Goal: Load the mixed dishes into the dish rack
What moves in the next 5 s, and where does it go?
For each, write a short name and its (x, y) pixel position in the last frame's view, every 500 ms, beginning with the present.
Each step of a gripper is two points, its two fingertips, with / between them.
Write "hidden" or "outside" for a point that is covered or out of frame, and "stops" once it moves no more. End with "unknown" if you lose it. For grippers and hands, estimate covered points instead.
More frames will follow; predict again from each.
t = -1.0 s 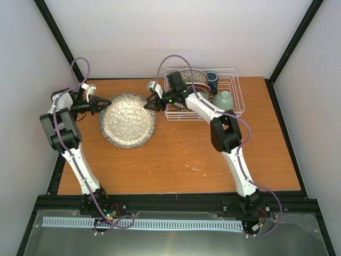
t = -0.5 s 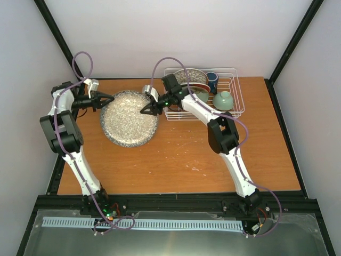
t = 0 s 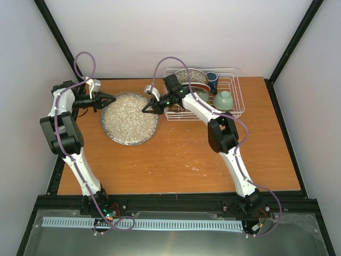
large speckled plate: (129, 118) (129, 120) (134, 123) (143, 97) (158, 88) (180, 89) (185, 85) (182, 82) (181, 91) (185, 92) (186, 93)
robot's left gripper: (114, 98)/(115, 99) (114, 95)/(114, 97) (97, 89)/(98, 91) (95, 91)/(96, 92) (96, 92)/(97, 94) stops
robot's right gripper: (142, 112)/(143, 111) (142, 112)/(142, 111) (146, 114)/(146, 112) (158, 92)/(159, 90) (173, 84)/(173, 81) (193, 84)/(194, 82) (200, 85)/(201, 83) (198, 79)/(199, 76) (197, 86)/(198, 83) (201, 87)/(202, 84) (202, 89)/(202, 86)

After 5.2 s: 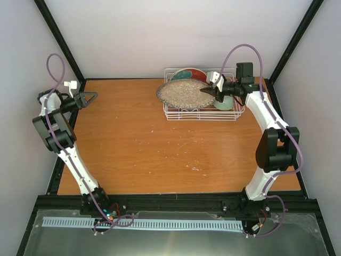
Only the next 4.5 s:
robot's left gripper: (97, 94)/(97, 95) (99, 95)/(99, 95) (106, 95)/(107, 95) (109, 93)/(109, 93) (109, 93)/(109, 93) (109, 93)/(109, 93) (107, 88)/(108, 88) (96, 62)/(99, 64) (61, 37)/(75, 43) (65, 58)/(77, 60)
robot's right gripper: (201, 89)/(201, 87) (201, 90)/(201, 88) (202, 93)/(203, 91) (203, 96)/(203, 94) (200, 96)/(203, 88) (201, 93)/(204, 84) (203, 76)/(209, 66) (215, 65)/(227, 56) (239, 73)/(258, 73) (240, 101)/(258, 104)

